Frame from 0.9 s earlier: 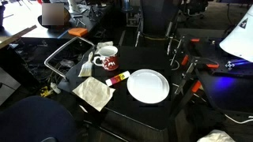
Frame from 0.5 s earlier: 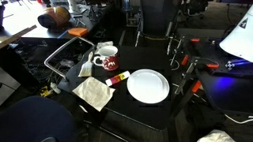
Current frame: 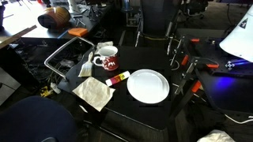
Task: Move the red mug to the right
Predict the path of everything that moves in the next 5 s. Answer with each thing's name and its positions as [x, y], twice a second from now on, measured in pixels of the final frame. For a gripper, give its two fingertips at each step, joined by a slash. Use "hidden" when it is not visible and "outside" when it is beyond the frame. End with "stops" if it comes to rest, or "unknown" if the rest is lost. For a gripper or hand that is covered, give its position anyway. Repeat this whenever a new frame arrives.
gripper: outside outside outside outside/[129, 0] outside/[127, 3] [134, 9]/[122, 13] [123, 26]/[109, 30] [121, 37]/[106, 42] [124, 43]/[110, 48] [126, 46]/[112, 51] [125, 48]/[110, 54]

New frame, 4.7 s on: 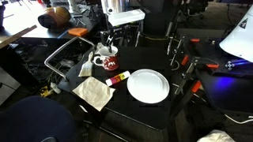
red and white mug: [108, 58] [108, 58] [108, 58] [108, 59] [109, 59] [114, 57] [124, 54] [131, 50] stops
gripper: [126, 47]/[111, 52] [124, 49]/[110, 54] [123, 53]/[113, 57] [118, 56]/[117, 57] [118, 56]/[117, 57] [123, 55]/[121, 55] [134, 51]/[133, 51] [140, 49]/[139, 49] [144, 48]/[140, 49] [148, 43]/[135, 45] [152, 34]/[136, 36]

